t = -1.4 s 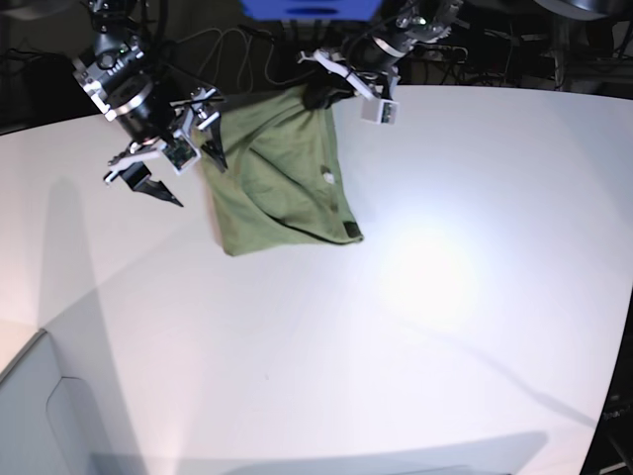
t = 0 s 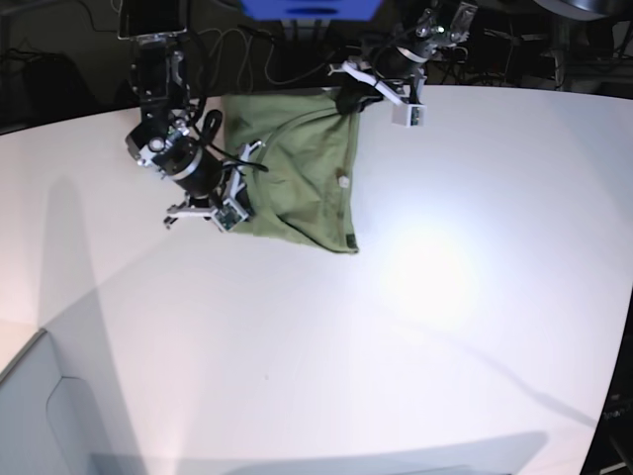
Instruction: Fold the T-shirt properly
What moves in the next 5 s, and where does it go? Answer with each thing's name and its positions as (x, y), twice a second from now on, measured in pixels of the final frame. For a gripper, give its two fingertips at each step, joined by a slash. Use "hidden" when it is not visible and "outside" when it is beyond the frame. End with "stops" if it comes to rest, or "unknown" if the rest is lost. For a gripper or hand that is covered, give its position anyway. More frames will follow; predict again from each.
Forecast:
olive green T-shirt: (294, 166) (295, 166) (296, 166) (296, 166) (296, 166) (296, 166) (286, 174) (263, 186) (238, 193) (222, 187) (219, 182)
robot's left gripper: (366, 109)/(365, 109) (369, 106)/(368, 106) (377, 112)/(361, 111) (410, 137)/(381, 135) (388, 179)/(360, 177) (384, 176)/(360, 174) (365, 187)/(362, 186) (323, 215)/(321, 214) (289, 257)/(287, 255) (244, 246)/(244, 244) (237, 275)/(237, 250)
robot's right gripper: (243, 224)/(242, 225) (242, 226)/(241, 227) (240, 223)/(239, 224) (237, 213)/(236, 214) (237, 190)/(215, 207) (236, 184)/(207, 207) (226, 188)/(196, 209) (180, 204)/(146, 220) (152, 198)/(117, 206) (151, 187)/(117, 195) (151, 182)/(117, 191)

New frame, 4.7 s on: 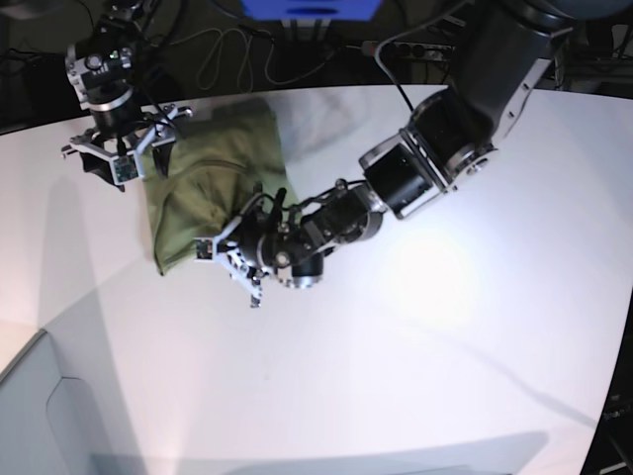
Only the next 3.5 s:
robot's left gripper: (239, 258)/(239, 243) (250, 280)/(250, 255) (454, 319)/(432, 304) (528, 245)/(506, 239) (536, 230)/(514, 225) (534, 199)/(511, 194) (530, 138)/(520, 136) (486, 47)/(486, 47)
robot's right gripper: (151, 183)/(117, 191) (153, 185)/(119, 193) (132, 188)/(131, 189) (137, 159)/(136, 160) (135, 149)/(134, 149) (230, 148)/(229, 149) (223, 140)/(222, 140) (195, 52)/(194, 52)

